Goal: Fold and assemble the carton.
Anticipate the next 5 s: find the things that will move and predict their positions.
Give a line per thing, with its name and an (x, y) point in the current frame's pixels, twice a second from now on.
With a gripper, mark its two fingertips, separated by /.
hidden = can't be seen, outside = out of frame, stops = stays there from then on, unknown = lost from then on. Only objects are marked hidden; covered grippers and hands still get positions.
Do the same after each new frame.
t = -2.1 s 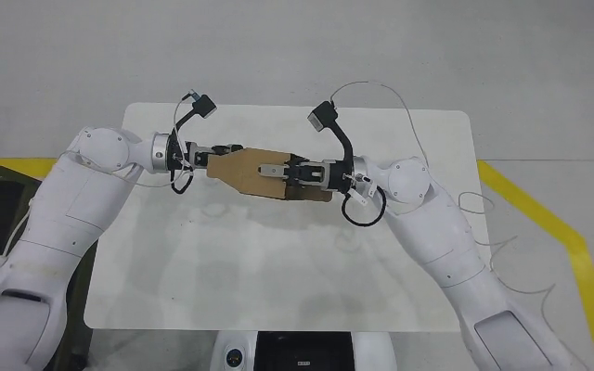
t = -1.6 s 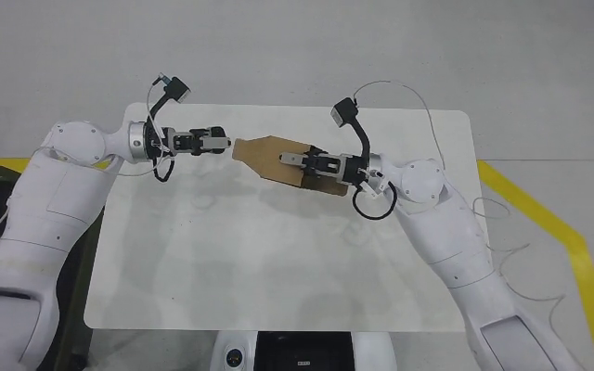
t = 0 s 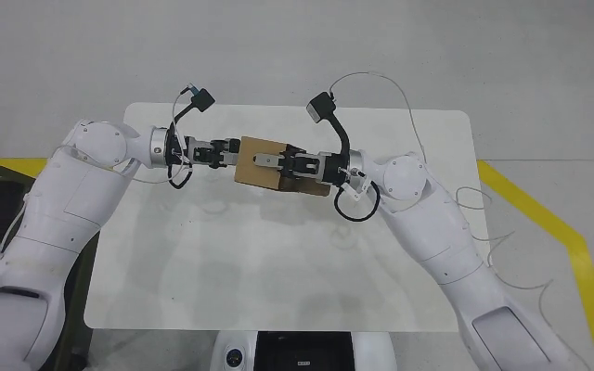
brown cardboard carton: (277, 168) (279, 170) (283, 174) (285, 175) (286, 178) (284, 184) (279, 192) (280, 192) stops
robot's left gripper: (242, 153)/(248, 162) (247, 155)/(252, 164) (246, 156)/(251, 164) (252, 165)/(256, 175) (234, 156)/(242, 168) (204, 126)/(216, 165) (217, 147)/(228, 203) (222, 154)/(229, 211) (238, 160)/(243, 215) (250, 162)/(256, 216) (249, 154)/(256, 208)
robot's right gripper: (254, 158)/(254, 158) (257, 160)/(257, 160) (262, 167)/(262, 167) (261, 171)/(261, 171) (269, 171)/(269, 171) (263, 184)/(263, 184) (256, 183)/(262, 186) (263, 182)/(272, 188) (280, 183)/(288, 188) (310, 176)/(310, 176) (312, 172)/(313, 172)

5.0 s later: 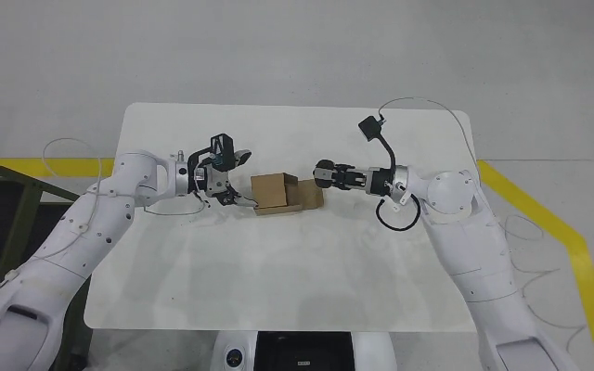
brown cardboard carton: (283, 194) (283, 194) (281, 196) (278, 198) (278, 198) (279, 198) (277, 198) stops
robot's left gripper: (249, 154)/(256, 208) (245, 163)/(253, 216) (252, 166)/(264, 217) (260, 169)/(269, 220) (261, 170)/(266, 222) (257, 167)/(263, 218) stops
robot's right gripper: (312, 172)/(313, 172) (313, 194)/(313, 194) (303, 207)/(303, 207) (284, 207)/(284, 207) (279, 201)/(279, 201) (301, 193)/(301, 193) (286, 199)/(286, 200) (272, 202)/(272, 202) (295, 195)/(295, 196) (314, 200)/(323, 205) (301, 204)/(312, 211)

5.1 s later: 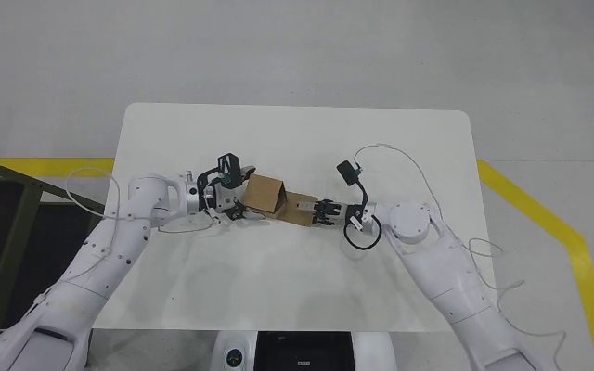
brown cardboard carton: (273, 199) (264, 198) stops
robot's right gripper: (297, 204)/(307, 212) (280, 196)/(289, 204) (272, 196)/(279, 203) (275, 198)/(280, 203) (273, 201)/(278, 204) (272, 199)/(280, 202) (277, 196)/(284, 197) (278, 194)/(284, 195) (273, 193)/(282, 194) (283, 195)/(289, 197) (281, 201)/(281, 201)

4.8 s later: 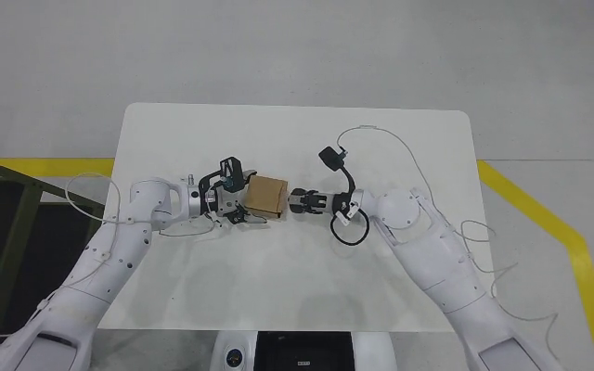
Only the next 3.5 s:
robot's left gripper: (255, 173)/(264, 225) (255, 174)/(265, 225) (254, 171)/(265, 221) (232, 156)/(248, 204) (203, 127)/(229, 171) (166, 94)/(202, 134) (150, 78)/(192, 118) (150, 78)/(192, 118)
robot's right gripper: (288, 199)/(288, 199) (275, 202)/(275, 202) (280, 196)/(280, 196) (292, 179)/(298, 180) (360, 140)/(369, 136) (405, 118)/(436, 101) (419, 116)/(466, 97) (419, 116)/(465, 97)

